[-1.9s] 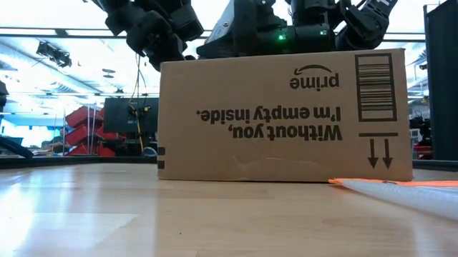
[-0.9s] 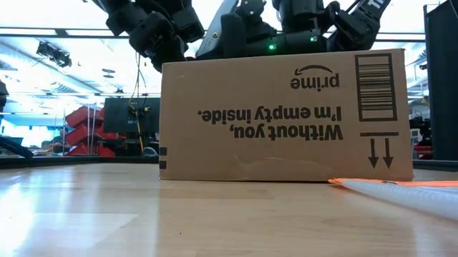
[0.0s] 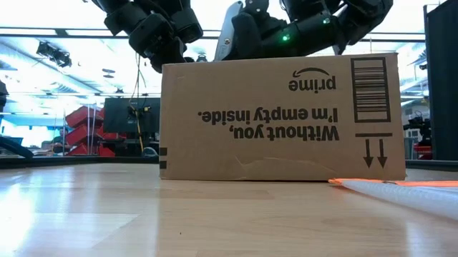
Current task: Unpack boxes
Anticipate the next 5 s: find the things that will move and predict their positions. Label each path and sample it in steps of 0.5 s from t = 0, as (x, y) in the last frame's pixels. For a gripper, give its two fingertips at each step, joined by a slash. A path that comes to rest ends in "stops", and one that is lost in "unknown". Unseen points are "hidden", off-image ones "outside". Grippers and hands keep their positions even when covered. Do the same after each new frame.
brown cardboard box: (283, 117) (282, 118) (282, 118) (282, 118) (282, 118) (282, 118) (287, 117) (286, 118) (245, 116) stops
grey utility knife: (225, 45) (237, 43) (250, 45) (263, 48) (283, 39) (293, 47) (306, 40) (308, 34) (282, 33) (280, 34) (280, 37)
robot's left gripper: (204, 102)/(198, 96) (204, 106)/(198, 100) (203, 106)/(197, 101) (203, 106)/(197, 101) (203, 106)/(196, 100) (203, 105)/(196, 100) (204, 104)/(198, 99) (204, 86)/(193, 77) (234, 85)/(224, 77) (238, 103)/(228, 96) (236, 105)/(226, 98)
robot's right gripper: (209, 75)/(211, 76) (222, 72)/(223, 74) (235, 75)/(236, 76) (256, 81)/(257, 83) (276, 72)/(276, 74) (290, 80)/(291, 81) (305, 74)/(305, 76) (304, 69)/(304, 70) (281, 66)/(281, 67) (271, 60)/(270, 62) (276, 72)/(275, 74)

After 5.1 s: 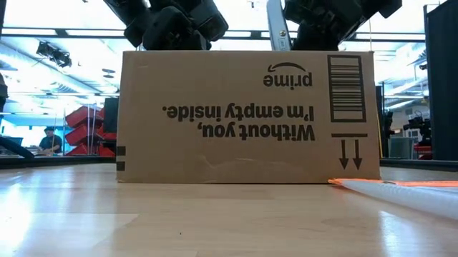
brown cardboard box: (248, 117) (248, 117) (259, 117) (253, 117) (248, 117) (245, 115) (227, 113) (215, 113) stops
grey utility knife: (282, 38) (303, 36) (316, 32) (326, 21) (336, 9) (345, 20) (329, 40) (292, 41) (262, 53) (253, 66) (259, 67)
robot's left gripper: (236, 106)/(225, 98) (235, 106)/(225, 99) (236, 106)/(227, 98) (225, 113)/(217, 104) (225, 63)/(217, 50) (222, 97)/(223, 94) (191, 100)/(192, 94) (221, 71)/(221, 68) (238, 94)/(242, 94) (235, 112)/(239, 113) (233, 114)/(237, 115)
robot's right gripper: (277, 73)/(277, 75) (303, 70)/(302, 72) (317, 66)/(316, 68) (319, 61)/(318, 63) (325, 35)/(324, 37) (360, 31)/(355, 36) (321, 88)/(320, 89) (283, 61)/(283, 62) (244, 75)/(245, 76) (245, 88)/(246, 89) (248, 89)/(249, 90)

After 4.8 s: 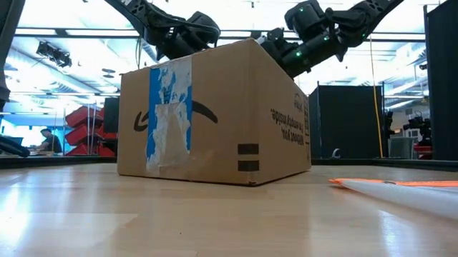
brown cardboard box: (214, 113) (217, 106) (214, 109) (210, 112) (208, 114) (238, 111) (254, 109) (249, 111) (229, 120) (259, 125) (266, 125)
grey utility knife: (253, 67) (267, 67) (288, 56) (309, 45) (321, 50) (296, 58) (312, 55) (349, 45) (299, 53) (302, 54) (317, 50)
robot's left gripper: (234, 113)/(238, 114) (232, 115)/(236, 116) (229, 114)/(233, 114) (224, 88)/(229, 86) (215, 117)/(219, 116) (166, 121)/(168, 122) (159, 96)/(163, 98) (162, 101)/(166, 104) (142, 105)/(143, 100) (186, 72)/(186, 70) (208, 90)/(209, 89)
robot's right gripper: (247, 89)/(248, 90) (256, 90)/(257, 91) (266, 70)/(267, 72) (283, 49)/(282, 52) (307, 84)/(306, 86) (263, 98)/(263, 98) (295, 69)/(295, 70) (363, 86)/(361, 89) (297, 87)/(298, 87) (290, 68)/(291, 70) (305, 72)/(307, 73)

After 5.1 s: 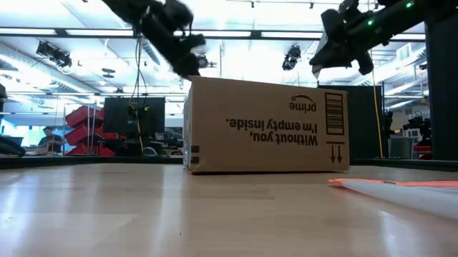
brown cardboard box: (266, 125) (263, 122) (260, 120) (257, 119) (255, 119) (253, 118) (234, 122) (228, 121) (232, 122) stops
grey utility knife: (321, 49) (315, 71) (304, 75) (293, 78) (287, 80) (284, 82) (291, 77) (288, 77) (291, 75) (290, 71) (289, 70)
robot's left gripper: (205, 95)/(207, 95) (185, 116)/(185, 110) (239, 83)/(240, 81) (254, 103)/(259, 104) (249, 109)/(255, 109) (244, 114)/(250, 114) (234, 120)/(241, 121) (234, 95)/(240, 93) (254, 100)/(261, 98) (259, 102)/(267, 100) (259, 102)/(267, 100)
robot's right gripper: (308, 70)/(310, 71) (306, 85)/(308, 86) (296, 82)/(297, 83) (284, 92)/(286, 93) (280, 95)/(282, 97) (280, 94)/(281, 95) (280, 89)/(282, 90) (279, 81)/(281, 83) (275, 84)/(277, 85) (270, 91)/(273, 92) (273, 91)/(276, 93)

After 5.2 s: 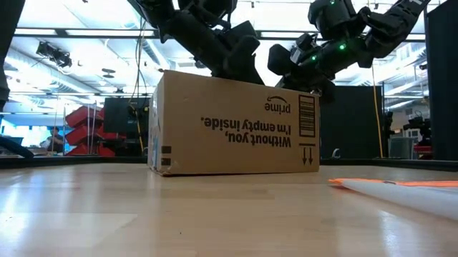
brown cardboard box: (235, 124) (234, 122) (236, 122) (239, 121) (240, 121) (241, 121) (246, 123) (250, 125) (251, 126) (251, 128) (248, 131)
grey utility knife: (289, 70) (294, 69) (296, 69) (298, 70) (299, 72) (301, 75) (306, 74) (311, 72) (314, 75) (315, 79) (313, 81)
robot's left gripper: (259, 102)/(267, 100) (258, 104)/(267, 102) (264, 101)/(274, 99) (268, 85)/(277, 82) (283, 93)/(294, 93) (283, 100)/(295, 101) (284, 102)/(295, 103) (283, 103)/(294, 104) (282, 105)/(293, 106) (281, 107)/(292, 108) (276, 108)/(288, 109)
robot's right gripper: (274, 91)/(276, 92) (278, 91)/(281, 93) (287, 92)/(289, 94) (283, 92)/(286, 94) (280, 91)/(282, 93) (282, 97)/(285, 99) (294, 97)/(297, 99) (296, 99)/(298, 102) (299, 98)/(301, 101) stops

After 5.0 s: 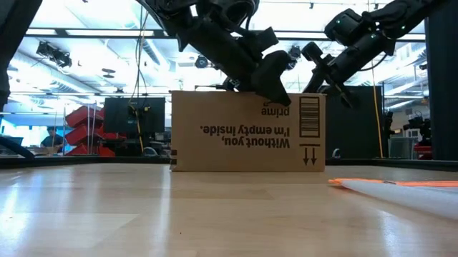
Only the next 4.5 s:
brown cardboard box: (248, 131) (248, 128) (248, 128) (248, 128) (248, 128) (249, 128) (256, 127) stops
grey utility knife: (313, 81) (312, 69) (320, 63) (303, 36) (300, 52) (342, 47) (391, 124) (414, 156) (412, 165) (411, 166)
robot's left gripper: (276, 108)/(288, 109) (266, 71)/(279, 65) (215, 60)/(225, 58) (237, 69)/(246, 60) (214, 87)/(226, 78) (208, 96)/(222, 86) (216, 87)/(230, 77) (220, 60)/(230, 50) (201, 48)/(200, 42) (206, 86)/(206, 87)
robot's right gripper: (299, 97)/(301, 100) (295, 85)/(297, 87) (316, 79)/(317, 81) (293, 66)/(294, 68) (293, 80)/(293, 82) (333, 76)/(333, 78) (407, 151)/(409, 151) (434, 167)/(439, 168) (408, 138)/(414, 140) (332, 98)/(335, 102)

